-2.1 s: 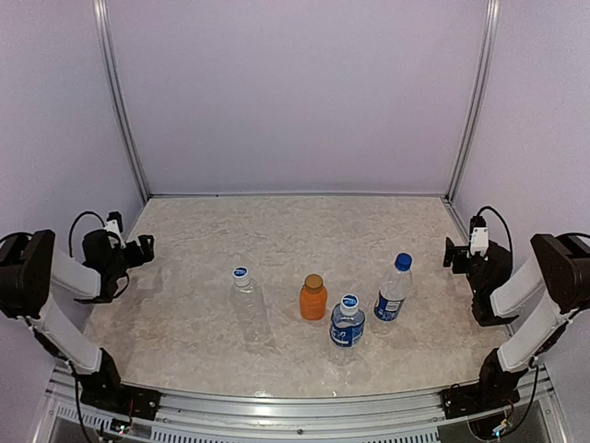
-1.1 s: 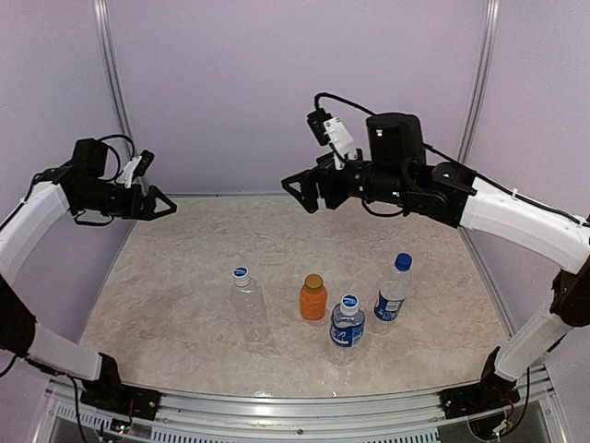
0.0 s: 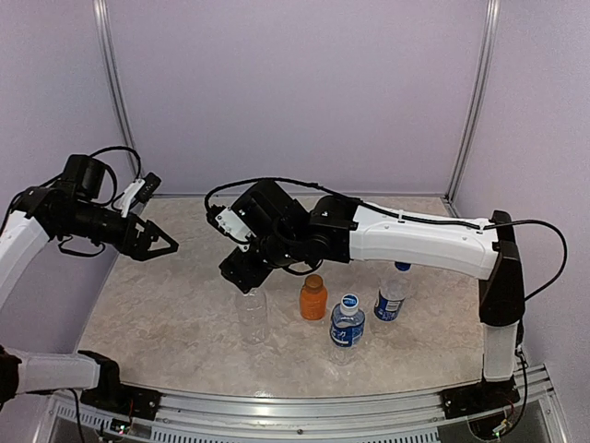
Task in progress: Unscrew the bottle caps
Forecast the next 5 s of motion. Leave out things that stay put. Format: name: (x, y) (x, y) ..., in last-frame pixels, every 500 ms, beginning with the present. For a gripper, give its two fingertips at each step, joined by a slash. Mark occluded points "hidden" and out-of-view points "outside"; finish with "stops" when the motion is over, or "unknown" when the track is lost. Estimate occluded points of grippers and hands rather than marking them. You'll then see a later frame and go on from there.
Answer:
clear unlabeled plastic bottle: (251, 307) (251, 307) (257, 305) (247, 289) (210, 230) (206, 221) (208, 218) (209, 211) (211, 200) (205, 204) (199, 209)
white and blue bottle cap: hidden hidden hidden hidden (237, 193) (239, 188) (244, 186) (249, 183) (258, 181) (251, 187) (245, 192)
robot's left gripper: (158, 237)/(177, 247) (161, 239)/(179, 250) (163, 240)/(180, 252) (162, 243)/(178, 259) (172, 226)/(180, 265) (198, 215)/(211, 248) (209, 216)/(219, 246) (206, 211)/(215, 235) (204, 191)/(214, 218) (203, 185)/(214, 213) (202, 185)/(213, 214)
robot's right gripper: (224, 276)/(248, 250) (225, 282)/(246, 256) (234, 281)/(241, 272) (226, 267)/(234, 258) (212, 178)/(223, 171) (216, 182)/(226, 176) (218, 179)/(228, 173) (222, 182)/(251, 168) (252, 175)/(274, 169) (250, 181)/(266, 177) (250, 181)/(258, 179)

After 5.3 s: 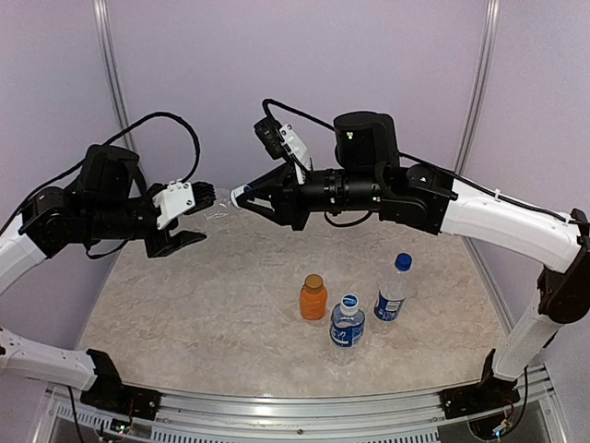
clear unlabeled plastic bottle: (195, 212) (193, 245) (198, 266) (211, 221) (213, 202) (211, 198) (198, 238) (195, 272) (197, 271) (207, 235) (209, 214)
white and blue bottle cap: (241, 196) (241, 232) (248, 257) (257, 203) (259, 184) (257, 181) (242, 222) (242, 267) (244, 264) (252, 221) (254, 198)
robot's left gripper: (198, 209)/(205, 237) (192, 270)/(188, 298) (199, 264)/(196, 291) (208, 215)/(214, 243) (205, 188)/(214, 215) (205, 190)/(214, 216) (201, 237)/(202, 264) (202, 267)/(198, 293) (201, 264)/(198, 290) (206, 225)/(211, 252) (207, 203)/(216, 230)
robot's right gripper: (239, 202)/(245, 194) (235, 272)/(232, 254) (254, 286)/(246, 242) (262, 204)/(293, 157) (249, 172)/(272, 168) (251, 177)/(259, 176) (232, 234)/(236, 219) (246, 280)/(240, 265) (255, 289)/(237, 238) (248, 225)/(284, 151) (236, 164)/(271, 150)

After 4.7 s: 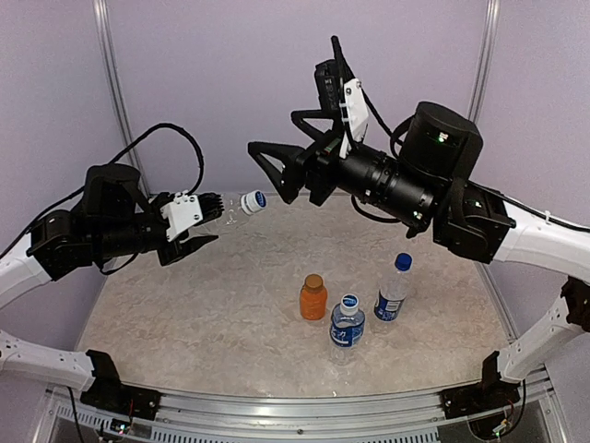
clear unlabeled plastic bottle: (211, 217) (208, 212) (208, 212) (206, 222) (194, 272) (194, 291) (196, 285) (205, 242) (208, 226) stops
white and blue bottle cap: (255, 200) (253, 197) (253, 197) (251, 206) (239, 257) (243, 287) (245, 276) (251, 227) (251, 210) stops
robot's left gripper: (207, 210)/(215, 237) (207, 202)/(216, 229) (206, 201)/(215, 228) (206, 202)/(215, 228) (202, 273)/(198, 298) (202, 286)/(197, 311) (202, 279)/(198, 303) (207, 229)/(213, 252) (206, 224)/(213, 248) stops
robot's right gripper: (249, 149)/(291, 119) (238, 172)/(269, 161) (248, 191)/(263, 186) (245, 195)/(255, 191) (233, 273)/(233, 255) (245, 293)/(237, 277) (246, 288)/(239, 221) (254, 203)/(286, 162) (240, 204)/(263, 190) (246, 208)/(259, 200) (245, 209)/(253, 203)

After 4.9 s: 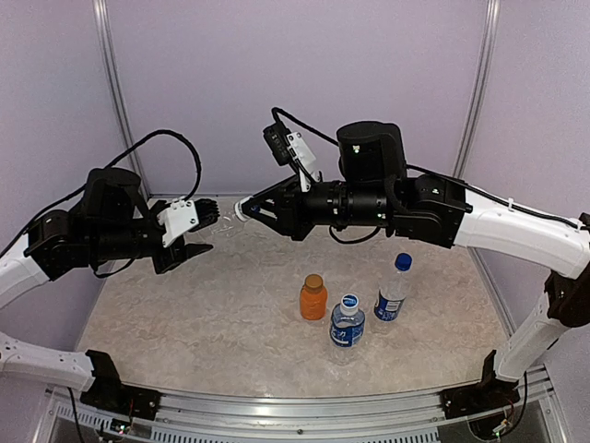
clear unlabeled plastic bottle: (205, 225) (206, 230) (205, 259) (159, 223) (108, 176) (110, 183) (116, 189) (123, 194) (131, 201) (145, 216) (145, 214)
white and blue bottle cap: (247, 209) (253, 217) (260, 230) (243, 234) (223, 236) hidden hidden hidden (235, 348) stops
robot's left gripper: (203, 223)/(210, 247) (206, 226)/(211, 249) (205, 251)/(206, 273) (199, 255)/(202, 276) (108, 180)/(123, 184) (110, 187)/(124, 190) (114, 191)/(128, 195) (128, 199)/(140, 206) (138, 205)/(146, 218) (159, 220)/(164, 237) (158, 217)/(163, 235)
robot's right gripper: (245, 209)/(252, 203) (254, 214)/(261, 207) (255, 237)/(257, 224) (264, 239)/(264, 223) (221, 242)/(228, 232) (212, 326)/(217, 317) (226, 350)/(231, 341) (226, 361)/(237, 338) (175, 243)/(202, 208) (150, 180)/(169, 161) (149, 170)/(161, 159)

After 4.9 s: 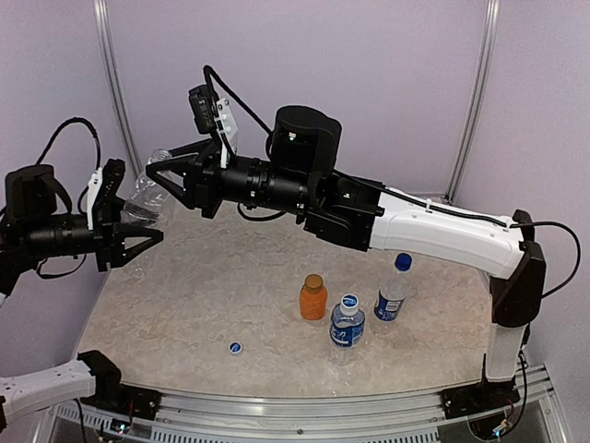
clear unlabeled plastic bottle: (145, 214) (145, 214) (166, 220) (307, 190) (427, 228) (427, 237) stops
robot's left gripper: (158, 218)/(163, 235) (158, 218)/(163, 236) (156, 212)/(167, 250) (142, 203)/(163, 226) (111, 243)/(138, 239) (115, 245)/(141, 242) (119, 245)/(144, 243) (122, 242)/(146, 242) (143, 245)/(163, 254) (156, 252)/(173, 264) (156, 253)/(173, 265)
robot's right gripper: (151, 170)/(161, 160) (151, 168)/(158, 161) (156, 178)/(165, 169) (350, 132)/(361, 128) (423, 204)/(432, 202) (426, 212)/(435, 210) (414, 211)/(446, 204) (419, 183)/(452, 175) (352, 236)/(364, 197) (343, 307)/(354, 266) (345, 313)/(353, 284)

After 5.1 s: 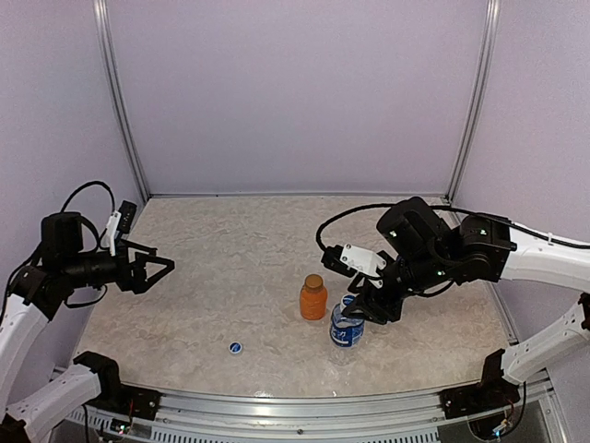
blue-labeled bottle with white cap: (347, 330) (322, 317) (238, 244) (199, 239) (196, 216) (202, 197) (204, 195) (197, 226) (186, 281) (191, 284) (205, 231)
robot's left gripper: (156, 253)/(173, 265) (158, 254)/(174, 268) (183, 250)/(183, 287) (192, 244)/(199, 275) (188, 225)/(198, 248) (184, 184)/(195, 210) (185, 183)/(195, 207) (185, 193)/(194, 218) (179, 277)/(176, 303) (180, 296)/(176, 320) (189, 226)/(195, 250)
robot's right gripper: (344, 315)/(350, 292) (337, 311)/(340, 300) (250, 210)/(256, 203) (225, 207)/(231, 201) (221, 210)/(244, 192) (246, 183)/(263, 181) (242, 191)/(254, 191) (242, 200)/(249, 198) (229, 285)/(229, 269) (243, 313)/(231, 280) (258, 241)/(284, 184)

